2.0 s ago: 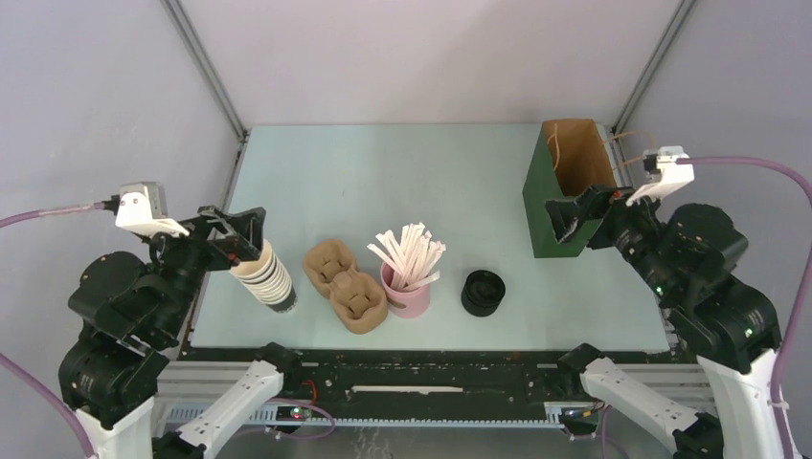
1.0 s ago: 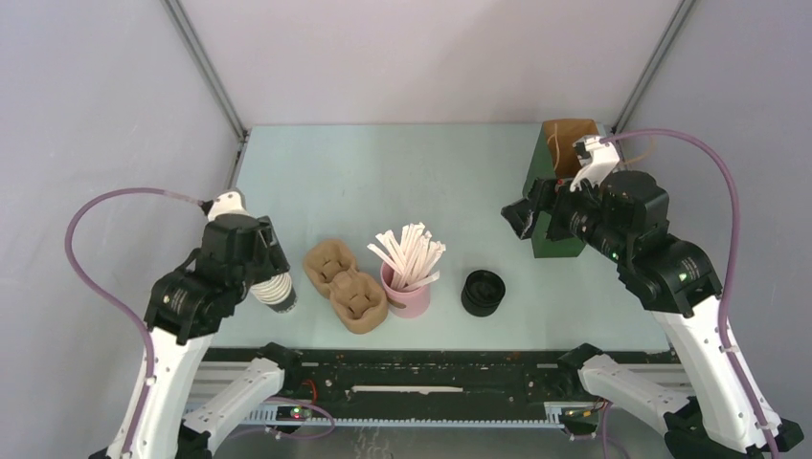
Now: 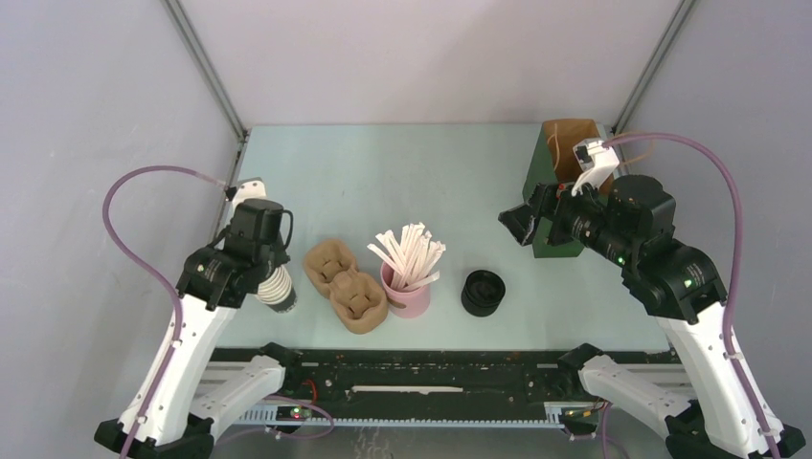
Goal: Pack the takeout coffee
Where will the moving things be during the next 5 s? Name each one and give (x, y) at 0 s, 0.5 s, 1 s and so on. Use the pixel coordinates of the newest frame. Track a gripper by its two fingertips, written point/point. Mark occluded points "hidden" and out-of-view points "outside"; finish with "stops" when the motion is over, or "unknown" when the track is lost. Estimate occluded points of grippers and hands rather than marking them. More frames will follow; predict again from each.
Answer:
black paper coffee cup: hidden hidden hidden (237, 241) (255, 208) (364, 178) (434, 181) (457, 204) (459, 215) stops
robot's left gripper: (262, 249)/(273, 247) (266, 248)/(267, 248) (257, 244)/(257, 244) (236, 220)/(236, 220) (243, 188)/(243, 188) (383, 135)/(383, 135) (451, 162)/(451, 162) (478, 194)/(478, 194) (480, 205)/(480, 205) (477, 212)/(480, 214) (464, 205)/(482, 217)
robot's right gripper: (503, 213)/(537, 206) (502, 214)/(536, 207) (500, 214)/(534, 208) (500, 214)/(534, 207) (501, 214)/(535, 207) (529, 219)/(564, 211) (542, 221)/(578, 212) (546, 226)/(581, 217) (549, 230)/(585, 221) stops

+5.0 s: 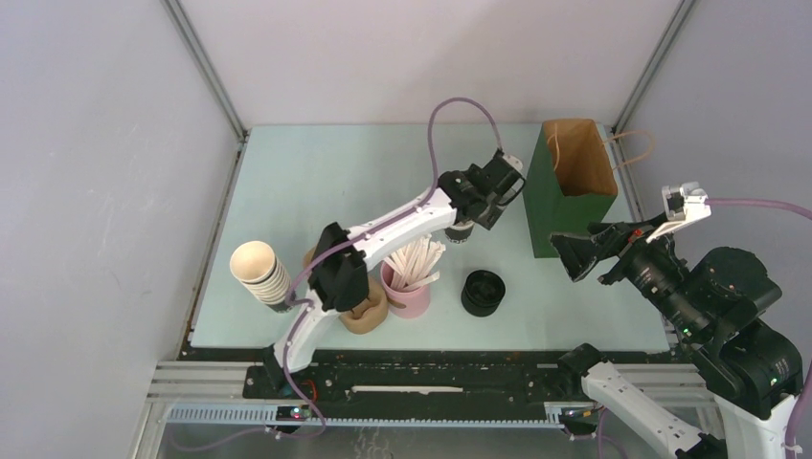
black plastic lid: (483, 289) (483, 289) (483, 289) (483, 289) (483, 289) (485, 285) (490, 268) (496, 251) (492, 232) (480, 217) (469, 203)
robot's left gripper: (463, 201)/(483, 215) (388, 141)/(431, 158) (256, 199)/(293, 206) (266, 205)/(305, 211) (270, 205)/(309, 210) (272, 204)/(311, 210) (272, 206)/(311, 211) (280, 206)/(319, 213) (366, 184)/(396, 197) (434, 187)/(463, 201) (445, 181)/(463, 194)
robot's right gripper: (552, 231)/(588, 222) (545, 246)/(581, 237) (467, 284)/(487, 272) (468, 297)/(481, 287) (470, 295)/(478, 289) (472, 298)/(479, 293) (474, 297)/(476, 295) (476, 282)/(477, 282) (486, 200)/(486, 200) (479, 187)/(479, 187) (473, 190)/(473, 190)

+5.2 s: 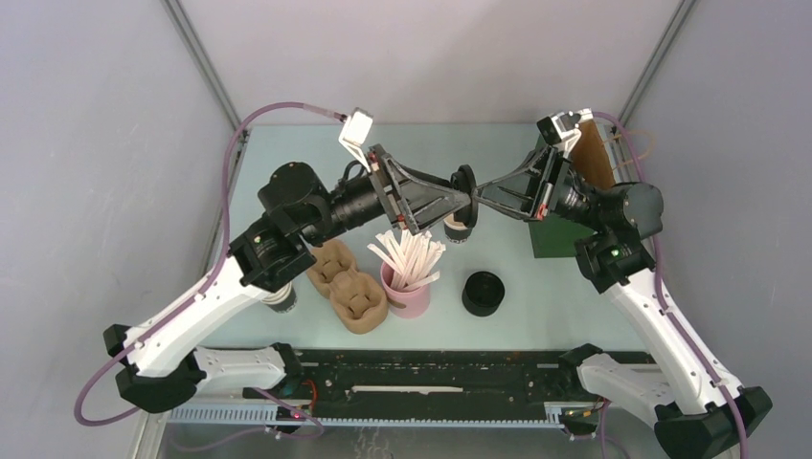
black plastic lid: (464, 197) (464, 196) (463, 195) (463, 194) (464, 193) (464, 193) (467, 177) (470, 161) (469, 172) (467, 189) (463, 201)
robot's left gripper: (450, 183)/(468, 195) (449, 185)/(468, 196) (451, 187)/(469, 197) (455, 190)/(473, 200) (455, 191)/(470, 199) (454, 190)/(468, 197) (431, 193)/(452, 201) (436, 149)/(468, 160) (448, 161)/(475, 172) (455, 182)/(479, 193) (450, 197)/(474, 208)
robot's right gripper: (471, 190)/(471, 190) (473, 187)/(473, 187) (471, 189)/(471, 189) (470, 187)/(470, 187) (472, 186)/(472, 186) (473, 186)/(471, 186) (502, 187)/(497, 185) (502, 212)/(519, 213) (506, 226)/(524, 227) stops

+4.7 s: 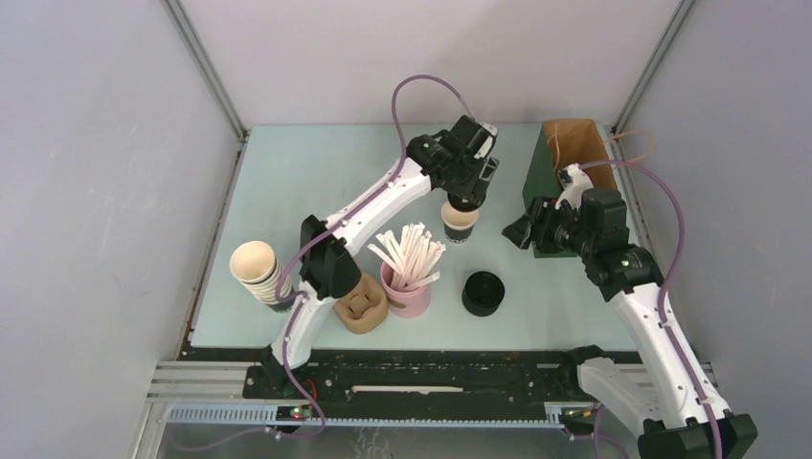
black plastic lid: (466, 195) (461, 207) stops
robot's left gripper: (453, 188)/(477, 199) (448, 201)/(472, 211) (447, 207)/(470, 218) (447, 205)/(472, 217) (444, 203)/(475, 217) (428, 166)/(464, 178) (411, 187)/(431, 184) (426, 197)/(438, 193) (425, 203)/(437, 199) stops
robot's right gripper: (505, 231)/(524, 232) (506, 230)/(529, 231) (507, 230)/(529, 231) (505, 230)/(527, 231) (499, 228)/(518, 230) (489, 228)/(506, 229) (483, 214)/(494, 217) (482, 216)/(492, 217) (503, 227)/(514, 227) (514, 235)/(526, 234) (529, 238)/(541, 237)

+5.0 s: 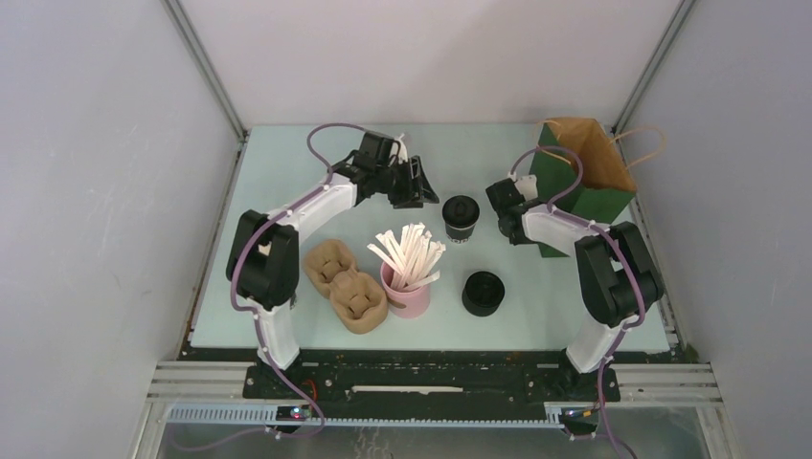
robot's left gripper: (423, 205)/(437, 201) (425, 207)/(437, 203) (431, 206)/(439, 203) (432, 206)/(440, 203) (434, 210)/(442, 207) (436, 217)/(442, 215) (434, 216)/(442, 213) (436, 208)/(443, 205) (438, 213)/(444, 211) stops
robot's right gripper: (530, 238)/(541, 237) (495, 233)/(508, 233) (489, 214)/(495, 215) (480, 214)/(489, 216) (481, 209)/(488, 210) (481, 208)/(487, 209) (482, 207)/(484, 208) (482, 207)/(484, 208) (481, 206)/(482, 207) (485, 202)/(485, 202) (482, 211)/(482, 211)

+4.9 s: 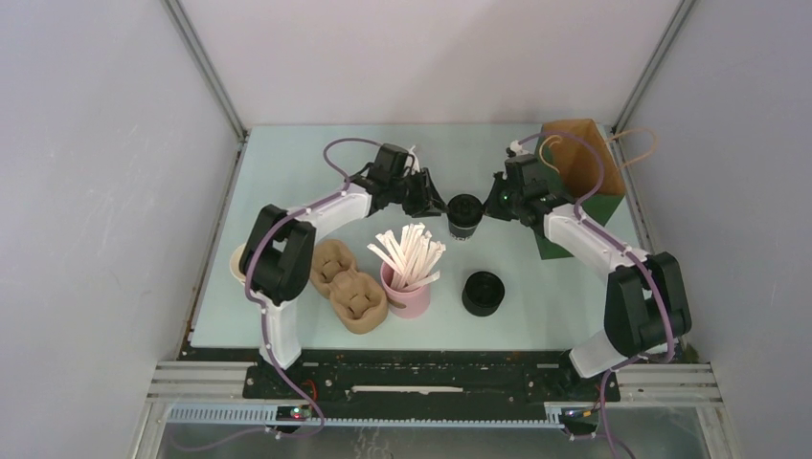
robot's left gripper: (442, 214)/(448, 211) (440, 214)/(447, 211) (441, 216)/(448, 213) (439, 217)/(447, 213) (436, 216)/(445, 213) (418, 202)/(431, 196) (406, 205)/(421, 198) (404, 208)/(420, 202) stops
robot's right gripper: (483, 210)/(483, 210) (481, 213)/(484, 214) (485, 214)/(490, 215) (489, 210)/(495, 211) (467, 207)/(491, 204) (456, 203)/(482, 194) (454, 210)/(480, 200) stops

